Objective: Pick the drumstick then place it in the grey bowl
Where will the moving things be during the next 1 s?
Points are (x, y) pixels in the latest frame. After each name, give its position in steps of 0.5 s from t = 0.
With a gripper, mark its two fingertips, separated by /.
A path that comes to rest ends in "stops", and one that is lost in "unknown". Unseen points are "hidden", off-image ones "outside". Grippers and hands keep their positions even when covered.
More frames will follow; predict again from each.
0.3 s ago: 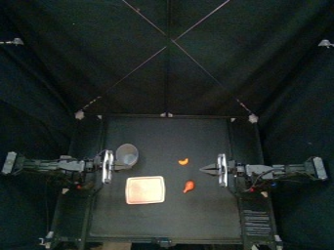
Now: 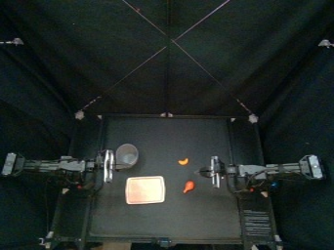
right gripper: (195, 174)/(195, 172) (190, 183)/(188, 174) (186, 197)/(182, 184)

